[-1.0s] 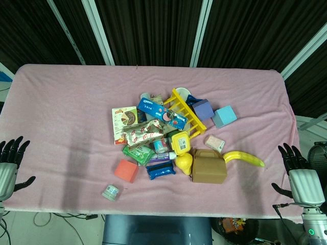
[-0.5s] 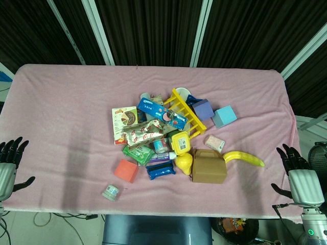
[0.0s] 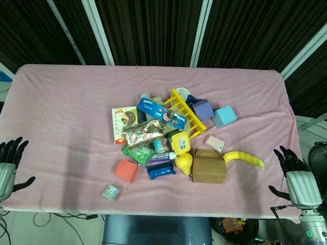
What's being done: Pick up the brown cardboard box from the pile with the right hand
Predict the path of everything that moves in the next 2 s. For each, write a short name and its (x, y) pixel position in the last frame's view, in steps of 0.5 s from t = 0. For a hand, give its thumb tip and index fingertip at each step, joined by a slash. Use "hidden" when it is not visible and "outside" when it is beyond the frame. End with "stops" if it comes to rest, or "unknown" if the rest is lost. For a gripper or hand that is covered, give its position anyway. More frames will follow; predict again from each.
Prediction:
right robot hand: (269, 186)/(274, 150) (233, 191)/(228, 155) (215, 184)/(207, 151) (205, 181)/(197, 151) (203, 179)/(196, 150)

